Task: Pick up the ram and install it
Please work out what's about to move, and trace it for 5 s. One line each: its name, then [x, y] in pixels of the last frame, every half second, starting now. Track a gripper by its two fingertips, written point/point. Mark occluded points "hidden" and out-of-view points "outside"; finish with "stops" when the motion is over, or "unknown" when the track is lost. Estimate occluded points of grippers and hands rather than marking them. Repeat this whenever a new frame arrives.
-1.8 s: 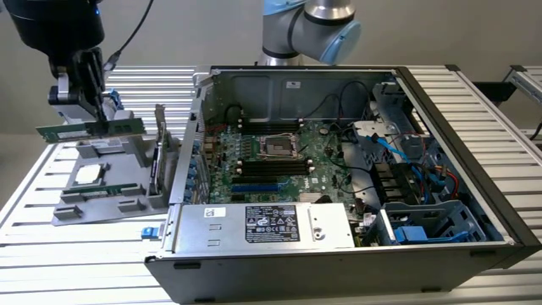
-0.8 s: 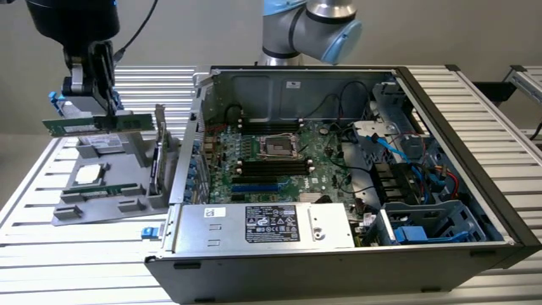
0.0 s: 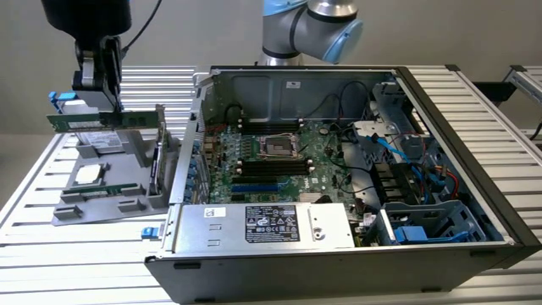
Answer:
green RAM stick: [103, 122] [108, 119] [113, 117] [119, 115] [126, 113] [141, 112] [158, 111] [173, 109] [181, 108] [190, 107] [199, 106]
gripper: [112, 119]/[111, 121] [116, 117]/[116, 119] [121, 115]/[121, 117] [127, 113]/[127, 115] [135, 111]/[135, 113] [148, 110]/[148, 112] [165, 109]/[165, 111] [180, 107]/[180, 109] [187, 107]/[188, 108] [196, 106]/[196, 107] [205, 105]/[205, 106]

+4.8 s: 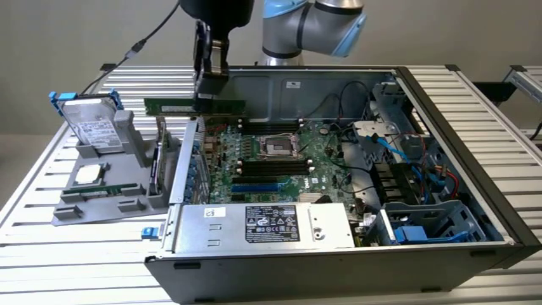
green RAM stick: [195, 107] [204, 106] [214, 105] [223, 104] [232, 103] [238, 103] [244, 103] [248, 101] [253, 100] [257, 98] [262, 98]
gripper: [201, 105]/[201, 107] [210, 104]/[210, 106] [219, 103]/[219, 104] [230, 102]/[230, 104] [237, 102]/[238, 103] [244, 102]/[244, 104] [250, 102]/[251, 104] [254, 102]/[255, 104] [255, 103]/[256, 104] [260, 98]/[260, 100] [268, 96]/[269, 98]

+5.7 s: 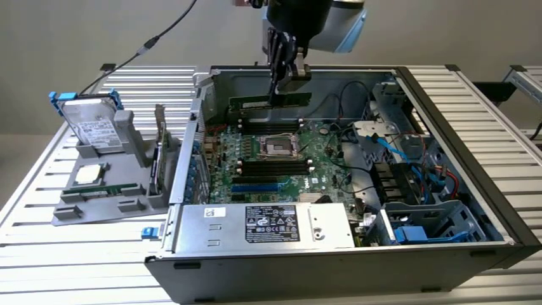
green RAM stick: [269, 102] [271, 104] [272, 107] [273, 110] [275, 113] [280, 115] [283, 118] [283, 121] [282, 124] [280, 127] [279, 129]
gripper: [274, 100]/[275, 101] [276, 102]/[277, 103] [277, 105]/[277, 107] [278, 109]/[278, 110] [279, 112]/[279, 113] [283, 114]/[283, 115] [287, 117]/[287, 118] [287, 120]/[288, 121] [286, 123]/[286, 124] [284, 125]/[284, 127] [282, 128]/[282, 129]

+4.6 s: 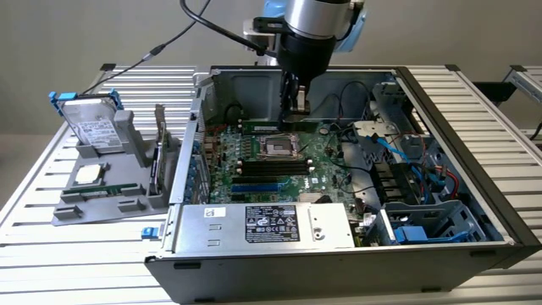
green RAM stick: [279, 127] [278, 129] [278, 130] [278, 130] [277, 132] [276, 133] [276, 134] [275, 137] [274, 141] [274, 145] [274, 148]
gripper: [283, 126]/[283, 127] [282, 129]/[282, 130] [281, 130]/[281, 131] [281, 130]/[281, 131] [281, 130]/[281, 131] [281, 130]/[281, 131] [279, 133]/[279, 135] [278, 136]/[278, 138] [277, 140]/[278, 141] [277, 143]/[277, 145] [277, 147]/[277, 148]

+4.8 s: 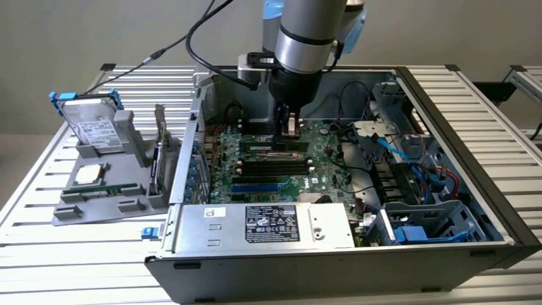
green RAM stick: [274, 147] [274, 150] [274, 154] [274, 157] [274, 157] [275, 157] [275, 158] stops
gripper: [277, 145]/[277, 147] [277, 149]/[277, 150] [277, 152]/[277, 153] [276, 155]/[276, 157] [277, 156]/[277, 157] [278, 156]/[278, 157] [278, 156]/[279, 158] [279, 157]/[279, 159] stops

